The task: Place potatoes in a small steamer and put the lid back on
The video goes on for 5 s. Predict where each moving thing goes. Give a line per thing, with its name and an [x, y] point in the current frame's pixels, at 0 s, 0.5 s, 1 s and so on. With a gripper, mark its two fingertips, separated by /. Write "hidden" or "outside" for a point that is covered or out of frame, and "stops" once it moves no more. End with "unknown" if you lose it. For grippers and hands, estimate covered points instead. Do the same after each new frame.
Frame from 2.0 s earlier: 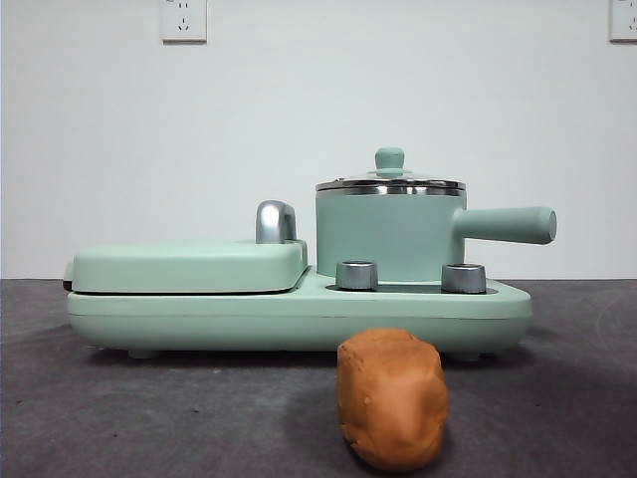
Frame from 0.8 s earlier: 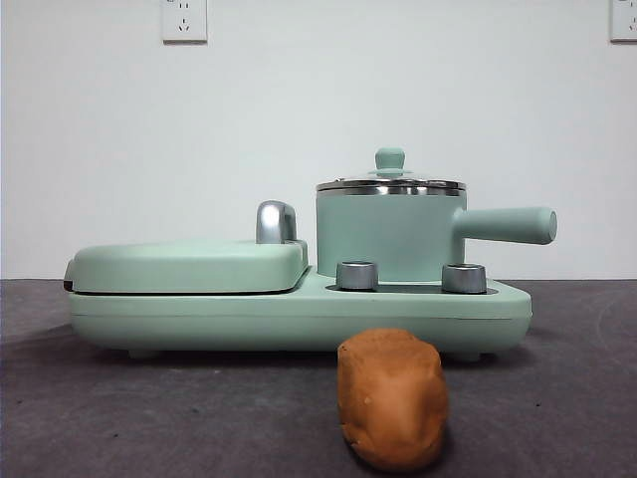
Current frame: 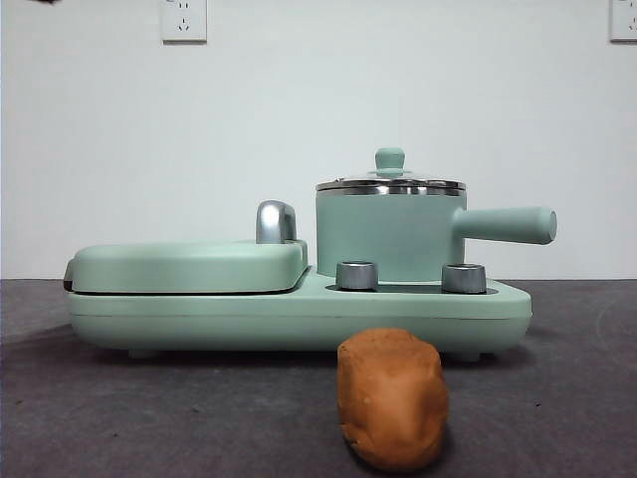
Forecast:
glass lid with green knob: [390, 175] [390, 175] [390, 175] [390, 175] [390, 175] [390, 175] [390, 175] [390, 174] [381, 147] [353, 104] [291, 63]
left gripper: outside [149, 46]/[197, 0] [265, 72]/[319, 17] [342, 101]/[396, 65] [371, 143]/[424, 124] [378, 168]/[425, 158] [381, 168]/[413, 165] [382, 166]/[413, 163] [374, 132]/[404, 128] [348, 84]/[379, 80] [289, 41]/[319, 37]

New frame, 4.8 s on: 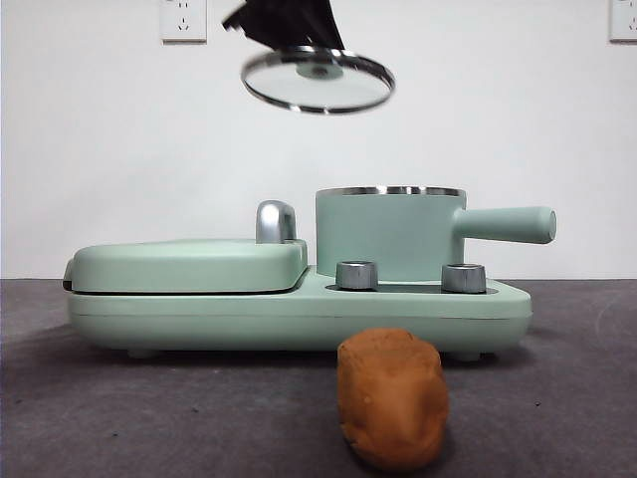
orange-brown potato: [392, 399] [392, 399] [392, 399] [392, 399] [395, 398] [383, 270] [373, 125] [398, 158] [399, 199] hidden hidden
glass lid with green knob: [318, 79] [258, 45] [226, 39] [213, 36] [203, 38] [188, 41] [176, 43] [179, 43] [183, 50] [188, 63] [203, 79]
left gripper: [315, 57]/[345, 53] [258, 22]/[288, 19] [227, 12]/[255, 9] [215, 8]/[243, 6] [205, 11]/[232, 9] [190, 15]/[216, 13] [178, 18]/[205, 16] [181, 18]/[208, 16] [184, 25]/[211, 23] [188, 38]/[215, 35] [201, 54]/[228, 51]
right gripper: outside [458, 90]/[567, 161] [349, 257]/[470, 295] [321, 361]/[439, 372] [343, 386]/[431, 380] [343, 261]/[412, 258] [342, 118]/[402, 123] [373, 152]/[421, 154] [374, 194]/[422, 198] [371, 174]/[428, 185] [376, 107]/[436, 126]

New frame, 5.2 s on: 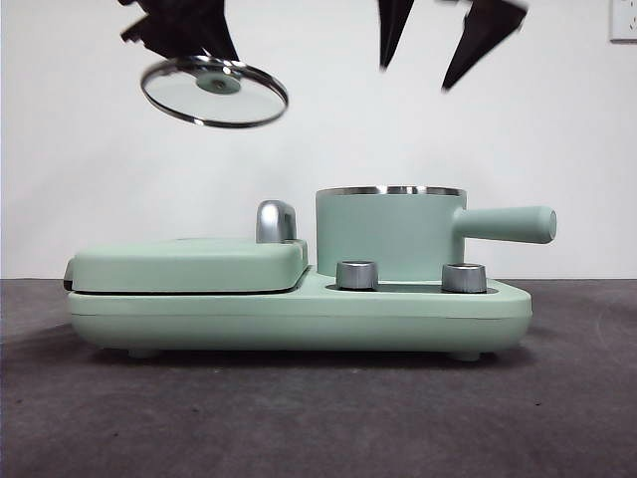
glass lid with green knob: [215, 91] [298, 114] [383, 166] [393, 172] stops
left gripper: [212, 66]/[240, 63] [294, 90]/[324, 86] [377, 149]/[407, 145] [385, 161]/[417, 158] [384, 164]/[416, 161] [388, 163]/[420, 159] [388, 168]/[422, 164] [356, 138]/[393, 114] [301, 64]/[338, 0] outside outside
right gripper: [383, 70]/[444, 91] [609, 23]/[635, 45] outside outside outside outside outside outside outside outside outside

